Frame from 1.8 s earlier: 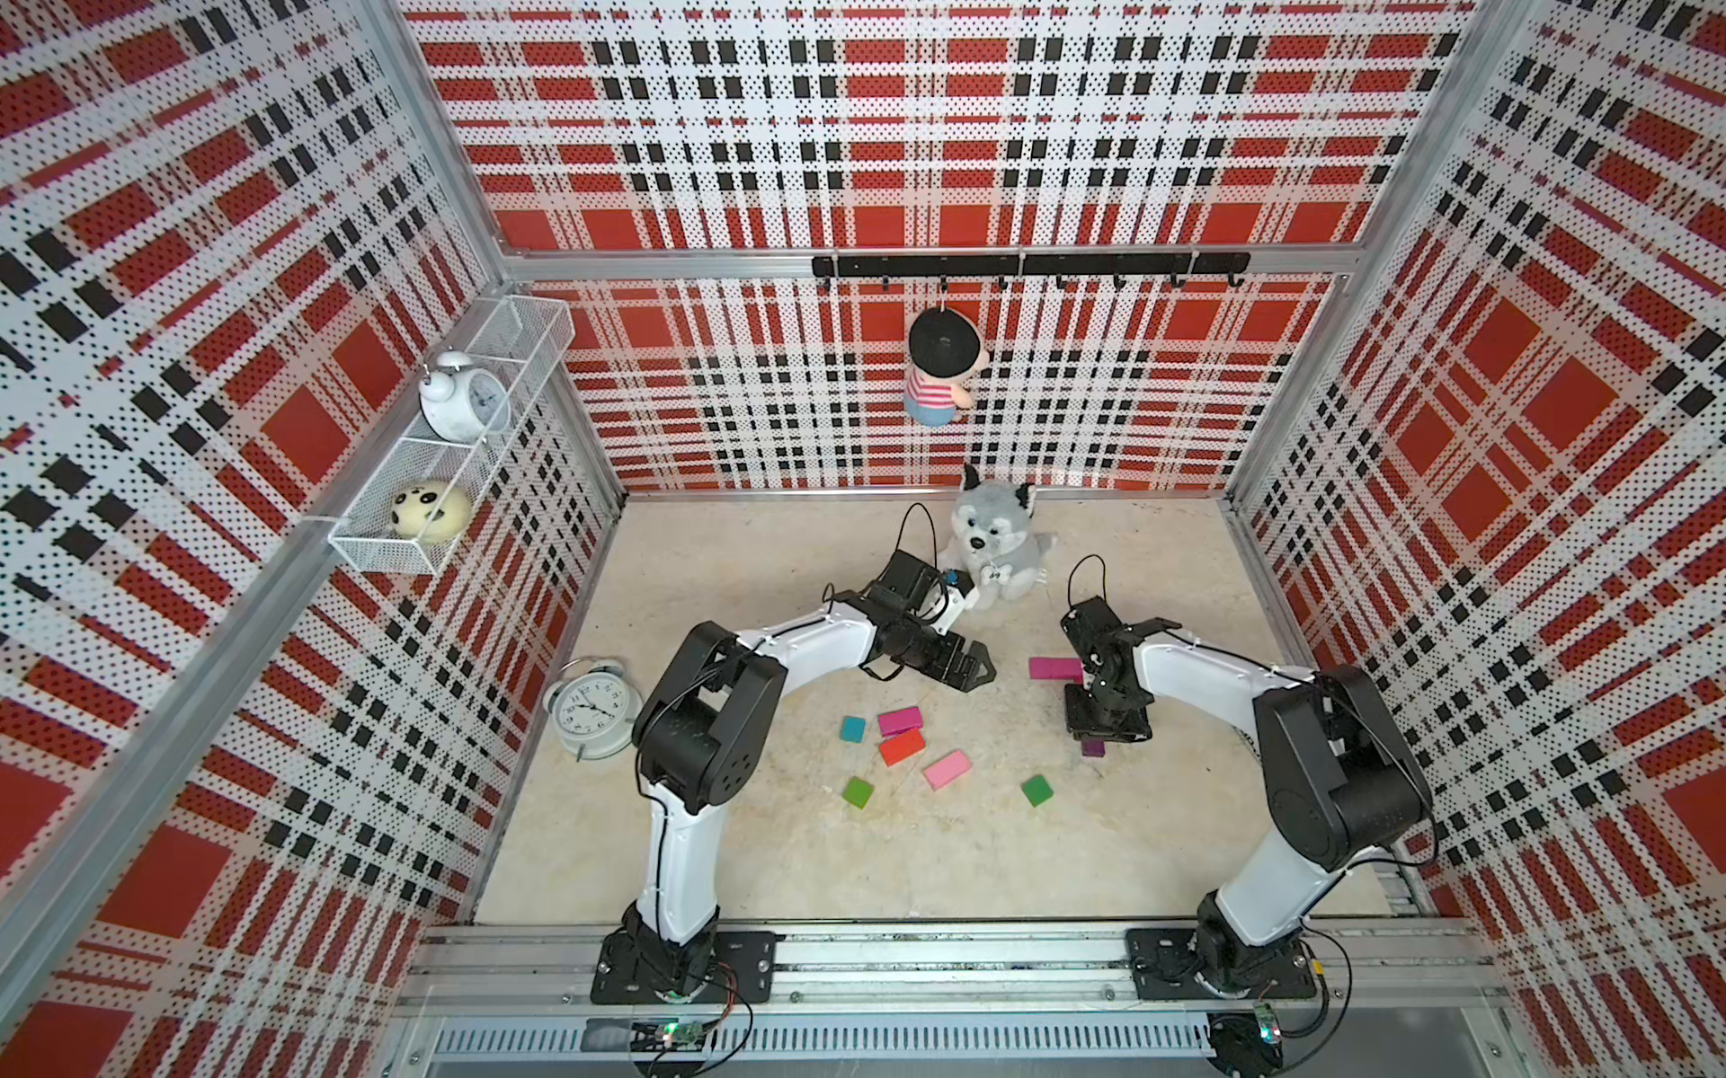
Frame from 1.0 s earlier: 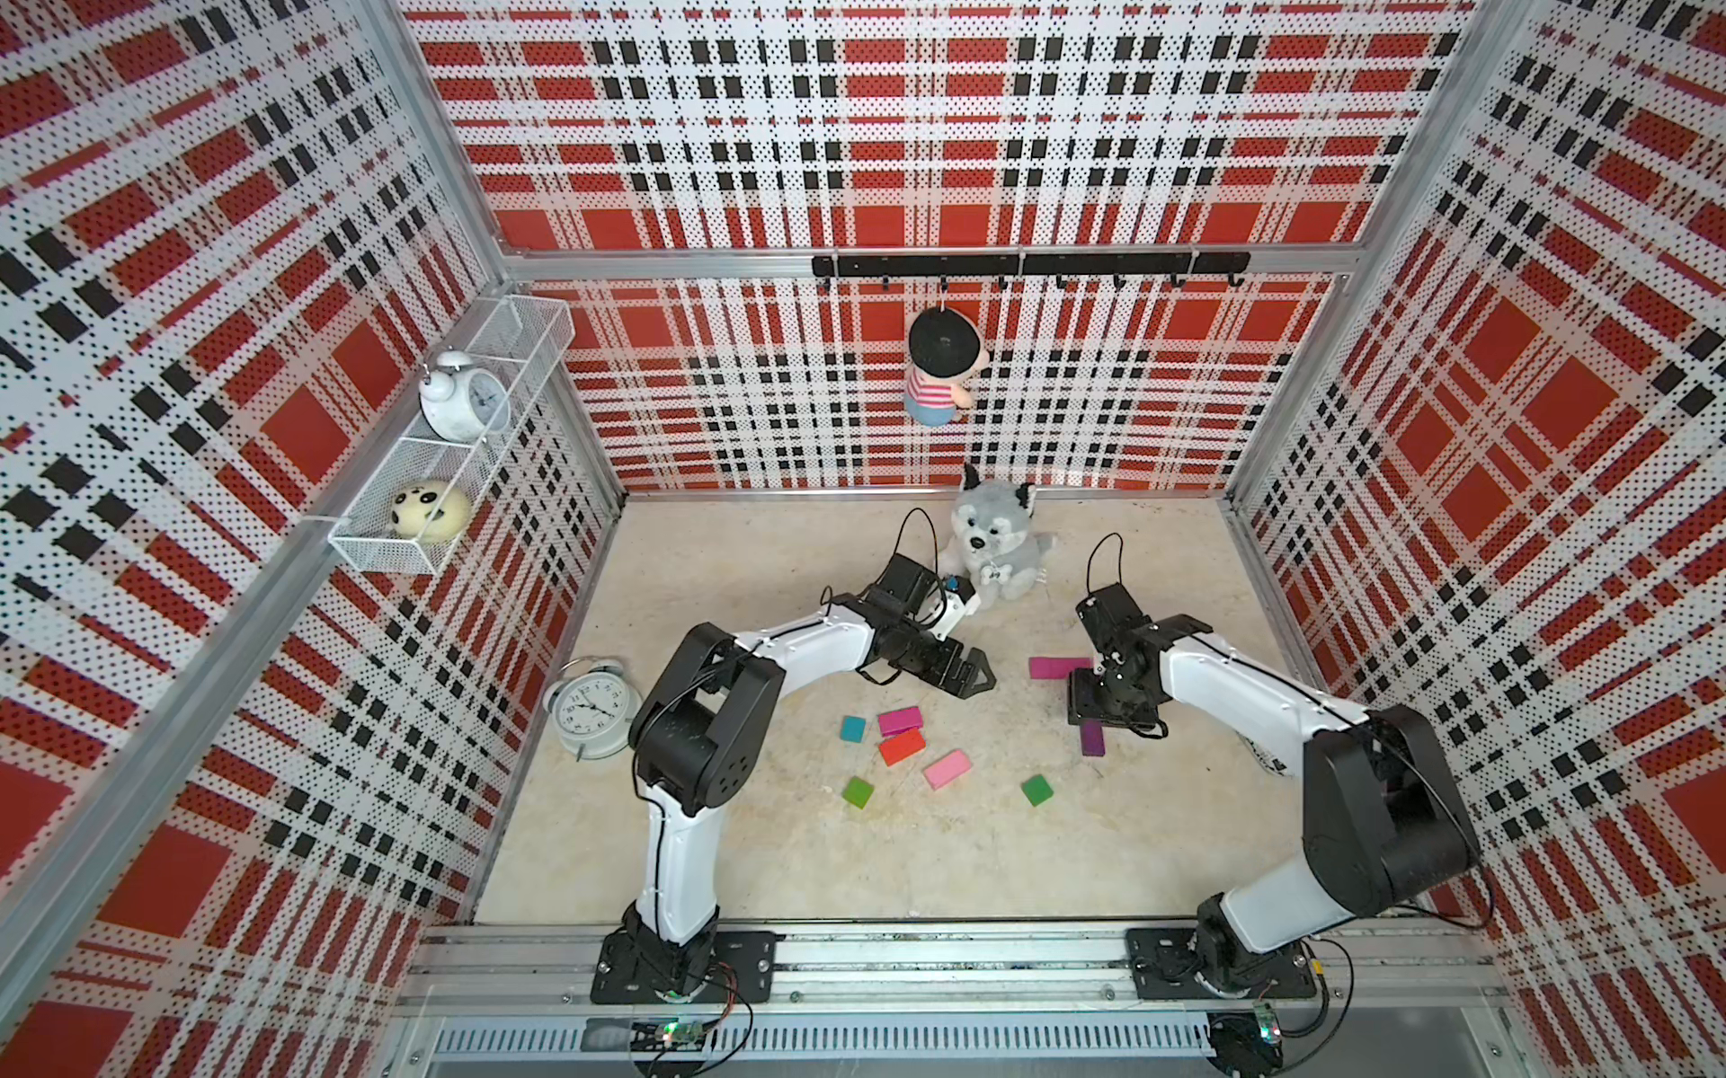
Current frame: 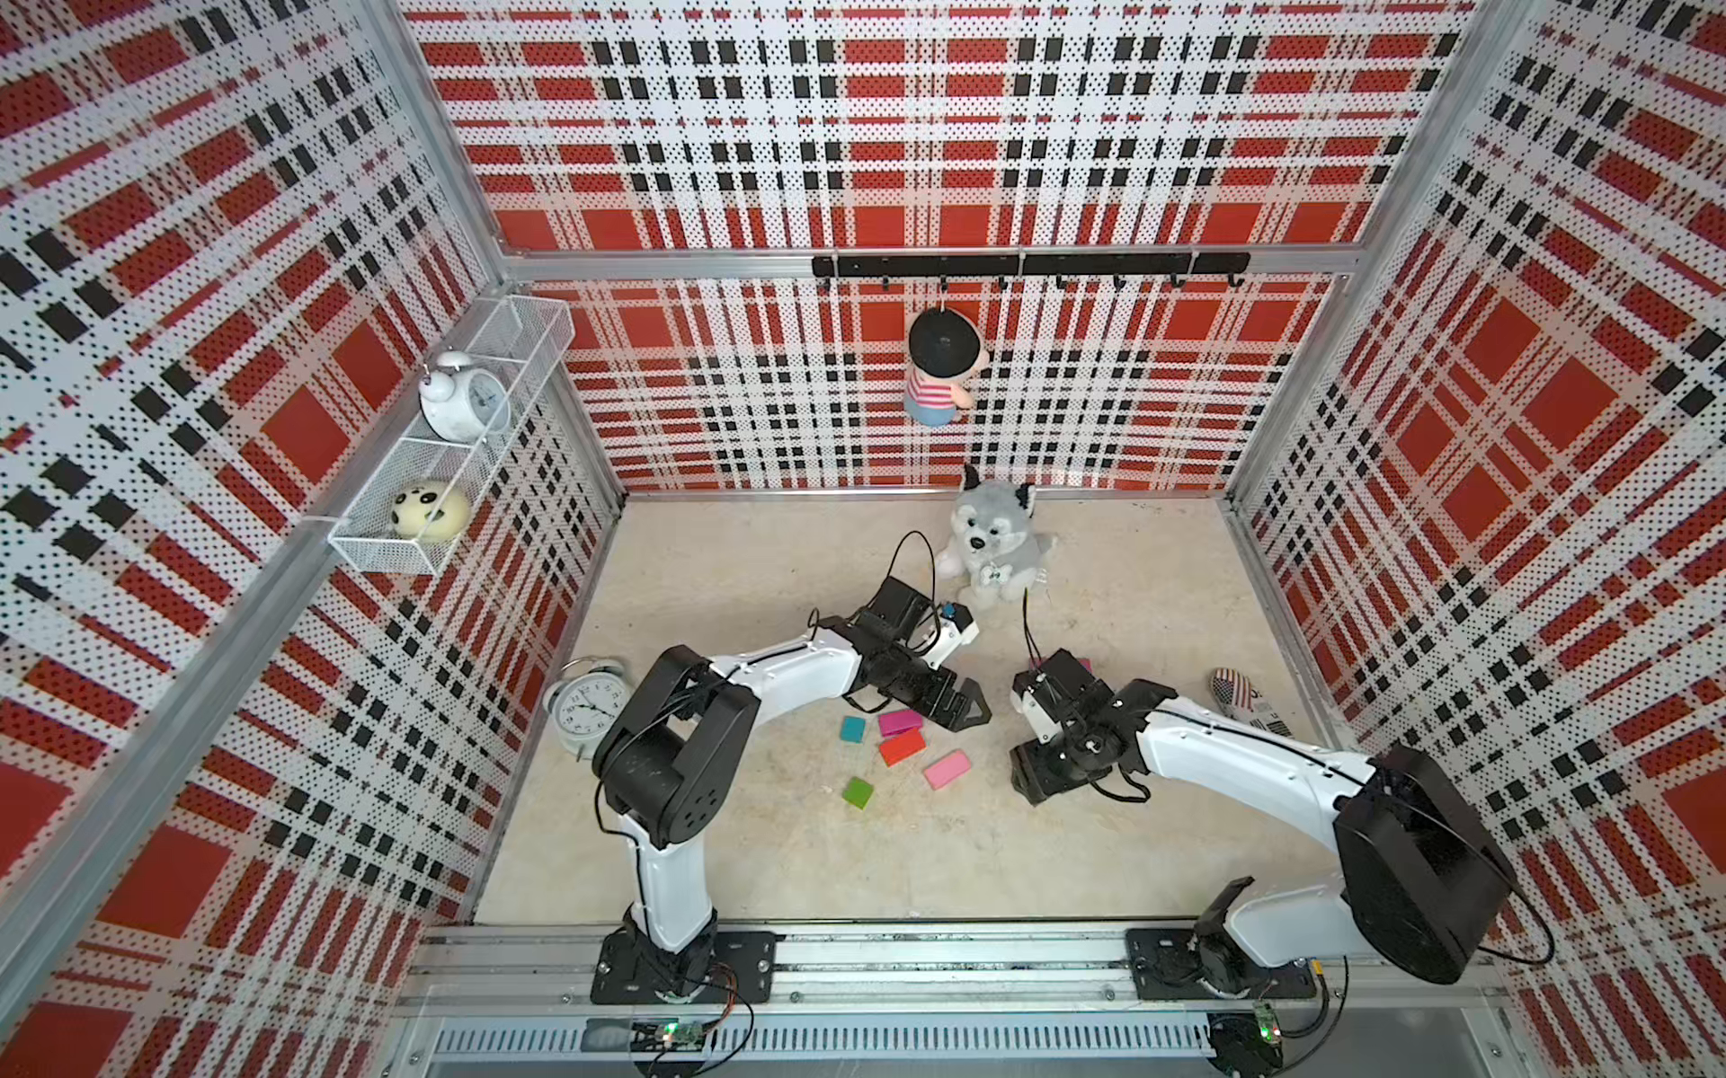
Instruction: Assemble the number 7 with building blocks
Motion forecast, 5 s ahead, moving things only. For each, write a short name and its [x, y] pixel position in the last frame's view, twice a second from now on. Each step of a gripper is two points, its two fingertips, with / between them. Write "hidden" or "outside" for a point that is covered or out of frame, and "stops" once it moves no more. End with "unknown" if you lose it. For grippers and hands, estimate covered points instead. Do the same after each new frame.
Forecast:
robot's left gripper: [946, 697]/[989, 719] [942, 706]/[985, 728] [942, 707]/[984, 730] [939, 704]/[983, 727] [984, 684]/[1023, 711] stops
robot's right gripper: [1014, 786]/[1052, 772] [1017, 794]/[1052, 780] [1026, 801]/[1048, 792] [1034, 778]/[1054, 772] [1085, 780]/[1108, 782] [1088, 790]/[1111, 792] [1080, 784]/[1115, 788] stops

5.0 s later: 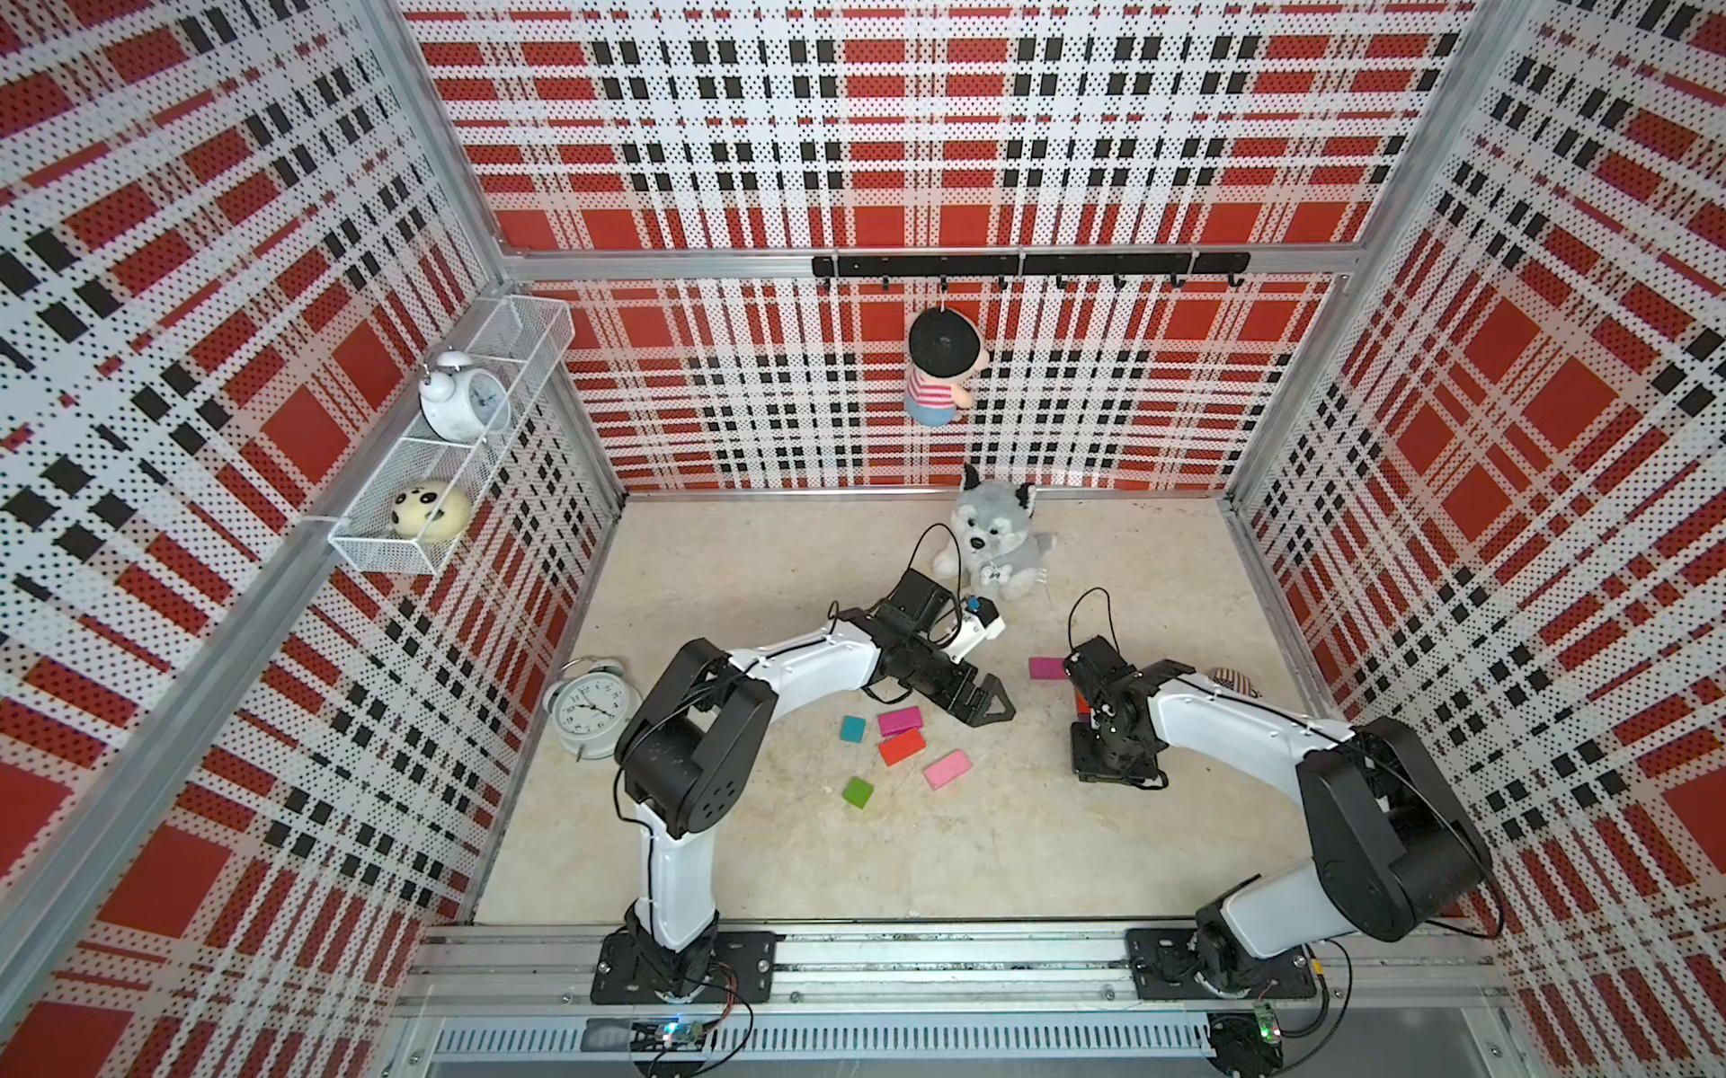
robot's left gripper: [972, 690]/[1011, 714] [972, 690]/[1011, 715] [971, 692]/[1011, 716] [971, 692]/[1011, 716] [971, 693]/[1011, 717] [970, 692]/[1009, 716] [970, 692]/[1009, 716] [960, 685]/[1002, 709] [921, 659]/[974, 680] [888, 641]/[947, 651] [834, 695]/[899, 691]
robot's right gripper: [1087, 774]/[1111, 776] [1087, 772]/[1111, 774] [1086, 770]/[1110, 772] [1078, 764]/[1114, 768] [1073, 757]/[1110, 761] [1073, 757]/[1110, 761] [1073, 757]/[1110, 761] [1064, 702]/[1115, 709] [1076, 641]/[1141, 654] [1019, 564]/[1068, 575] [987, 585]/[1023, 588]

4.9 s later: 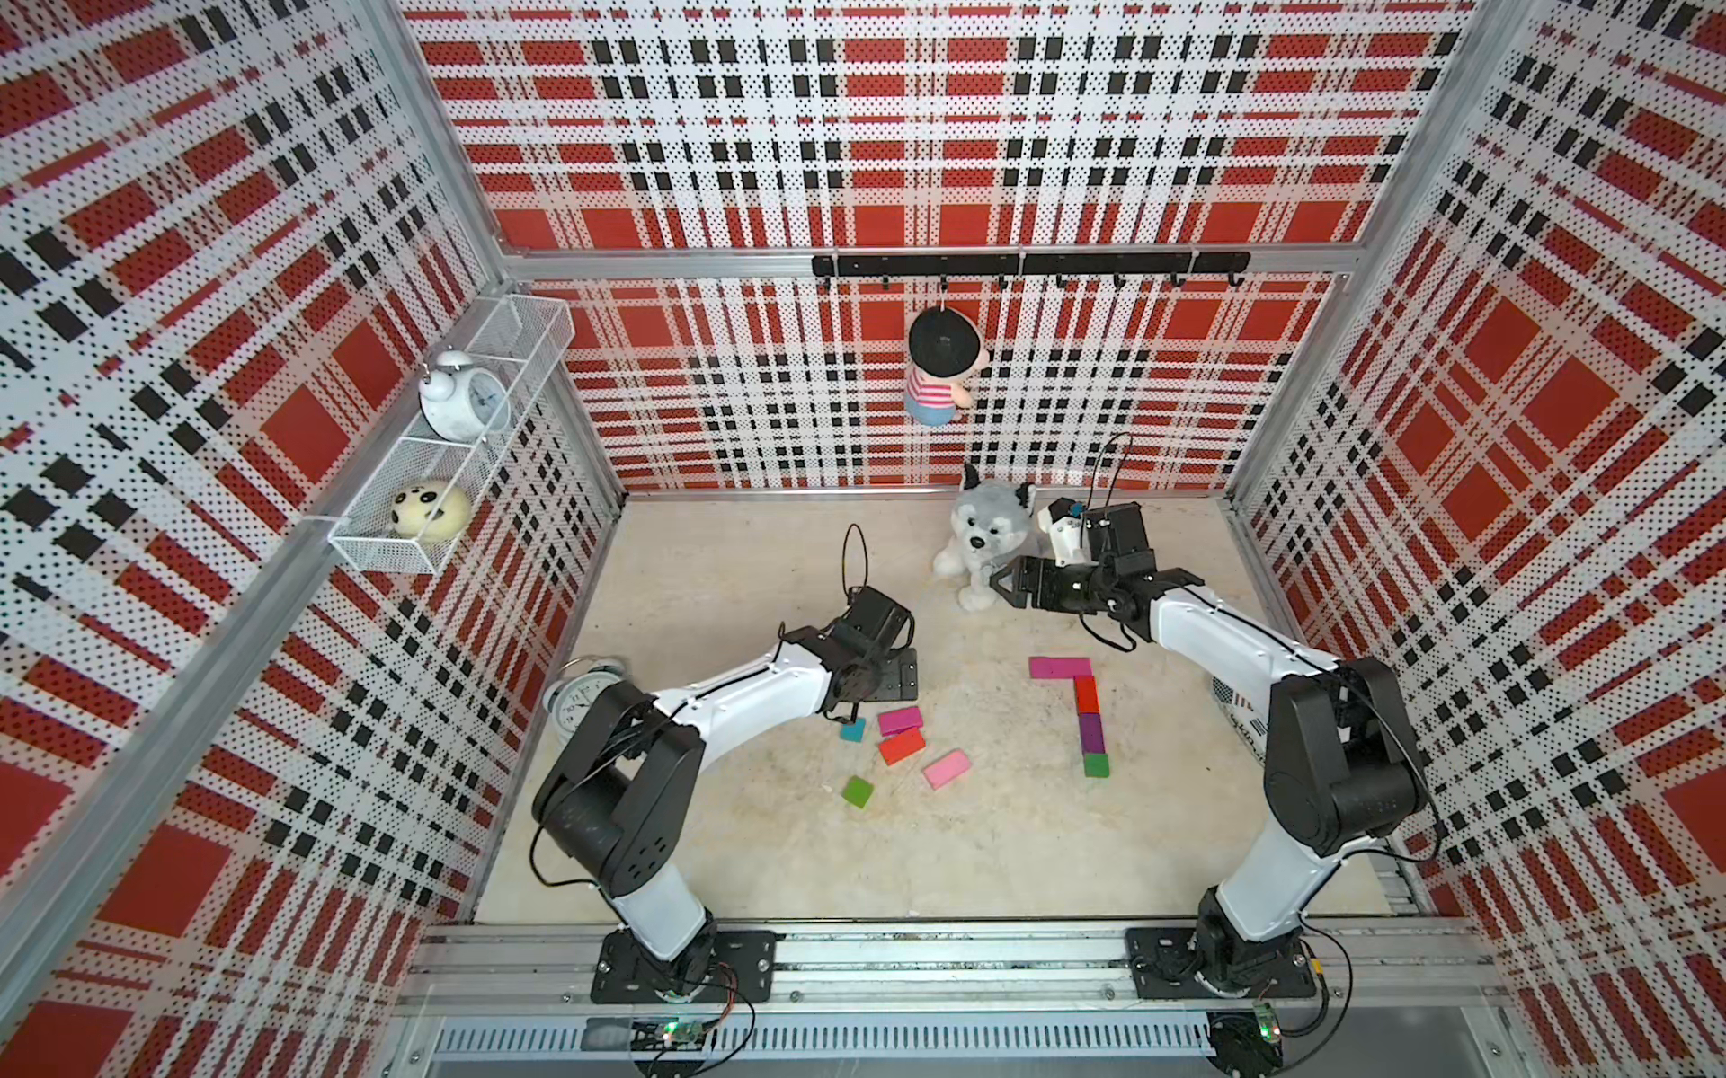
teal cube: [852, 728] hidden hidden hidden hidden hidden hidden hidden hidden hidden [876, 663]
robot's left gripper: [842, 680]/[906, 677] [824, 728]/[886, 723] [820, 734]/[867, 730] [815, 722]/[860, 719] [826, 721]/[860, 720] [825, 724]/[860, 724] [833, 723]/[854, 722] [869, 651]/[889, 650] [865, 661]/[885, 660] [853, 667]/[894, 664] [763, 633]/[821, 607]
robot's right gripper: [991, 582]/[1028, 587] [977, 599]/[1011, 599] [977, 604]/[1009, 605] [967, 609]/[999, 610] [964, 609]/[997, 610] [961, 602]/[995, 604] [962, 604]/[995, 606] [963, 604]/[996, 606] [952, 614]/[986, 615] [945, 635]/[979, 629] [906, 705]/[932, 673]

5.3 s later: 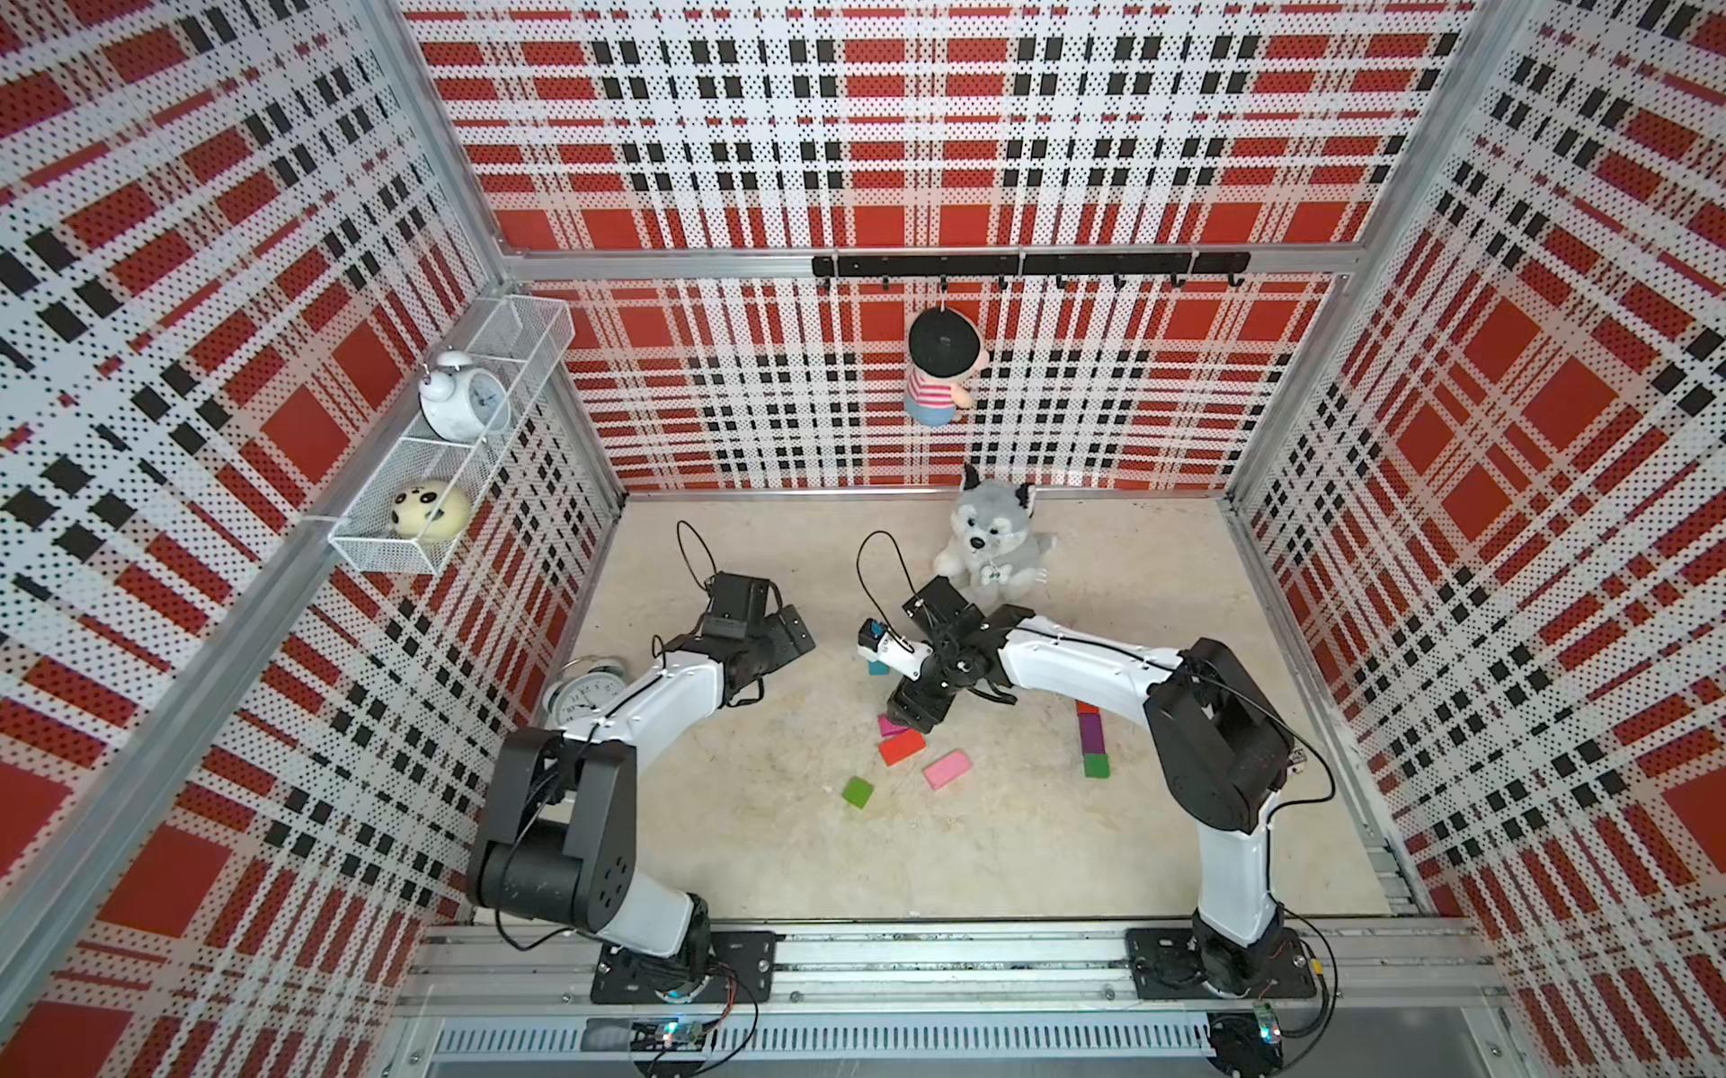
short magenta block: [898, 720] [898, 720] [898, 720] [900, 721] [901, 709] [921, 675] stops
robot's left gripper: [745, 664]/[800, 632] [749, 656]/[801, 622] [752, 663]/[803, 629] [752, 666]/[803, 632] [756, 665]/[806, 631] [812, 663]/[864, 636] [813, 664]/[863, 636] [813, 665]/[863, 641] [835, 649]/[857, 642] [853, 656]/[872, 650] [850, 669]/[869, 663]
robot's right gripper: [890, 720]/[910, 684] [893, 734]/[907, 696] [892, 729]/[904, 697] [904, 738]/[916, 705] [910, 721]/[916, 705] [933, 683]/[940, 668] [924, 687]/[933, 667] [913, 668]/[938, 639] [930, 667]/[945, 666] [936, 687]/[952, 691] [930, 673]/[945, 680]

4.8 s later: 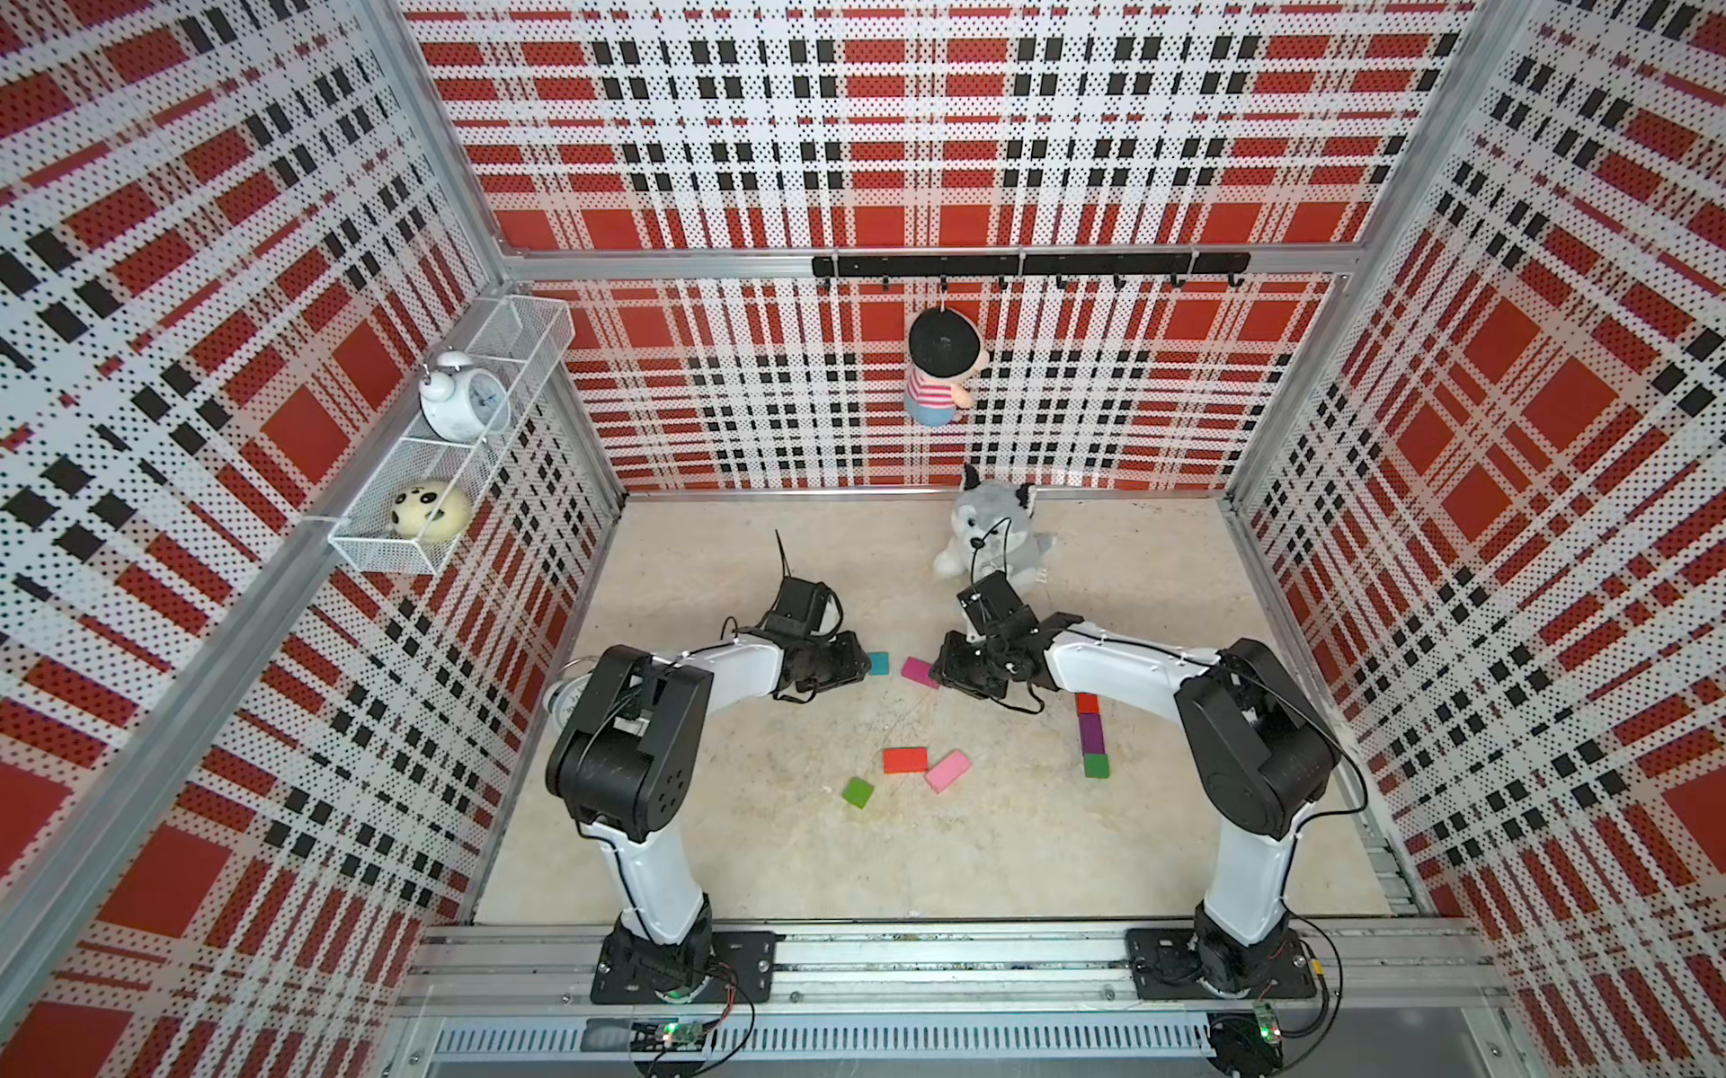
robot's right gripper: [930, 674]/[946, 680] [932, 674]/[947, 680] [934, 676]/[948, 683] [930, 672]/[945, 679] [927, 665]/[942, 672] [925, 663]/[939, 669] [920, 657]/[934, 664] [916, 654]/[932, 660] [919, 650]/[935, 657] [915, 643]/[942, 652] [902, 645]/[932, 653]

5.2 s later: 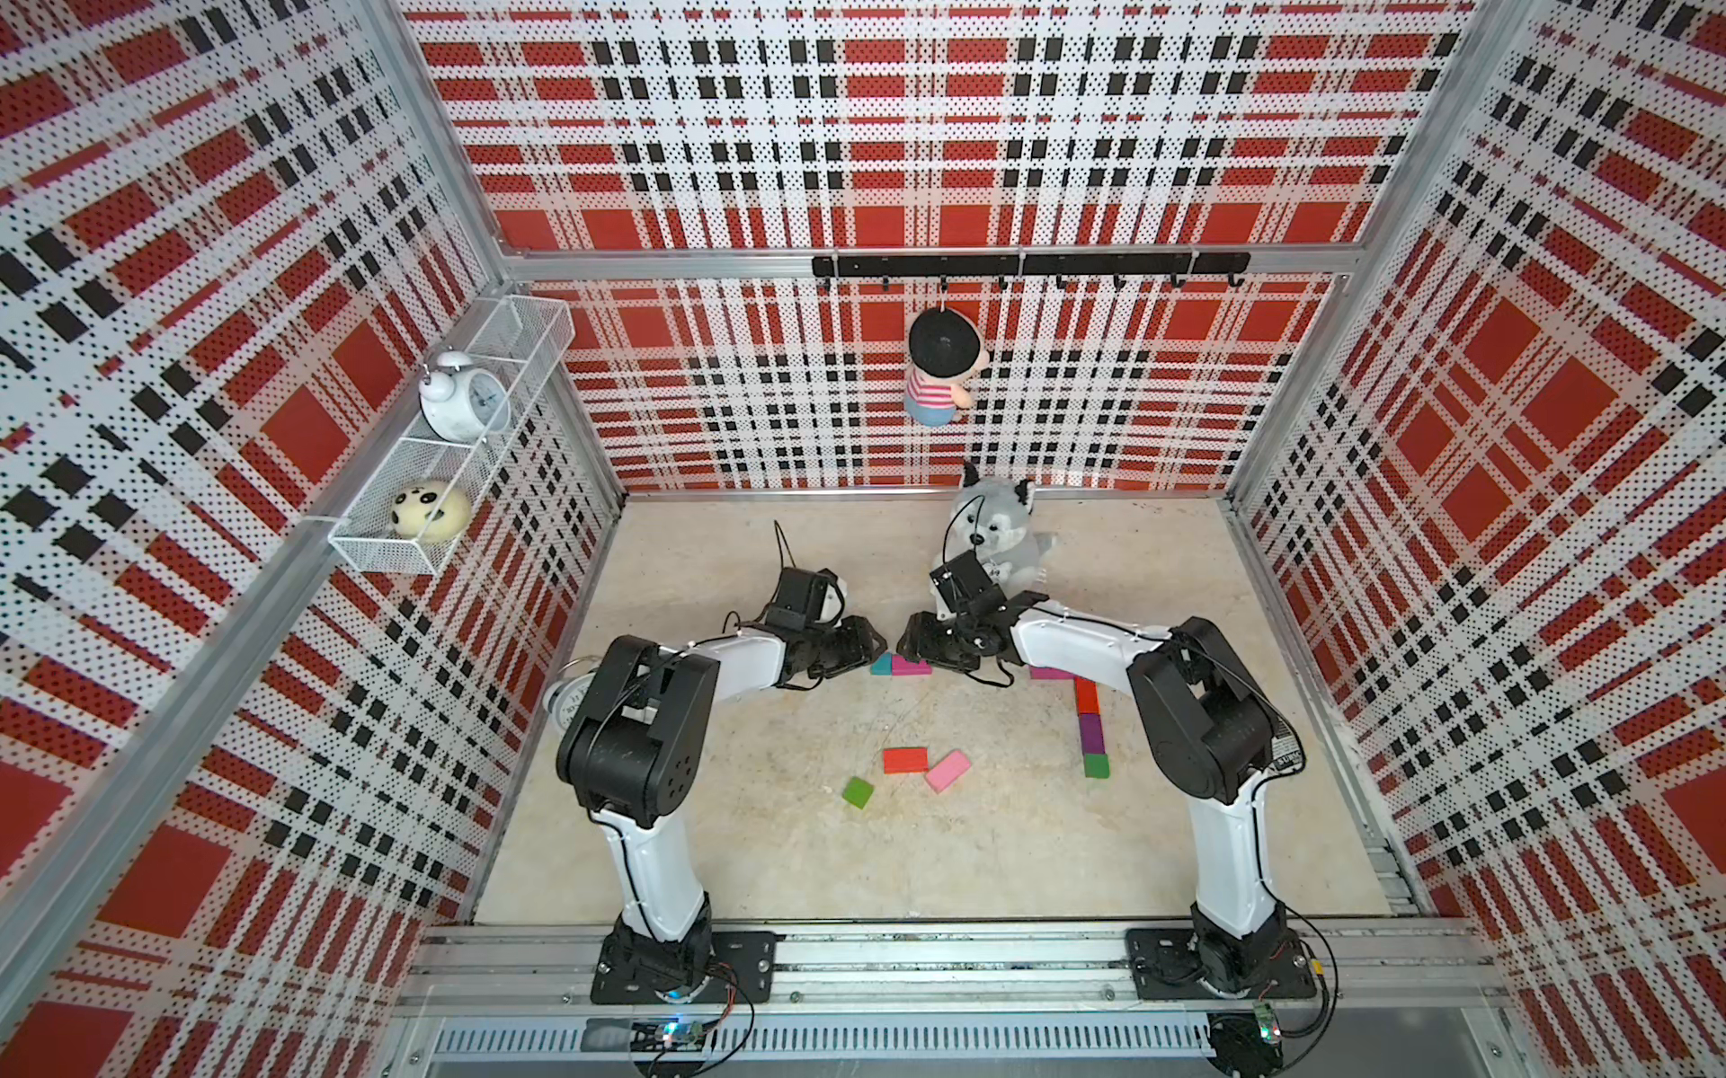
red block: [903, 760] [903, 760] [903, 760] hidden hidden hidden hidden [917, 690] [925, 709] stops
robot's left gripper: [863, 655]/[886, 646] [814, 643]/[861, 622] [758, 655]/[807, 629] [753, 662]/[802, 635] [748, 664]/[797, 636] [746, 662]/[794, 634] [750, 652]/[797, 623] [788, 654]/[836, 631] [800, 658]/[848, 636] stops
robot's right gripper: [899, 648]/[929, 655] [882, 695]/[920, 670] [894, 763]/[915, 719] [900, 787]/[912, 746] [902, 775]/[908, 755] [901, 739]/[912, 723] [888, 689]/[906, 681] [902, 690]/[922, 691] [914, 711]/[934, 712] stops

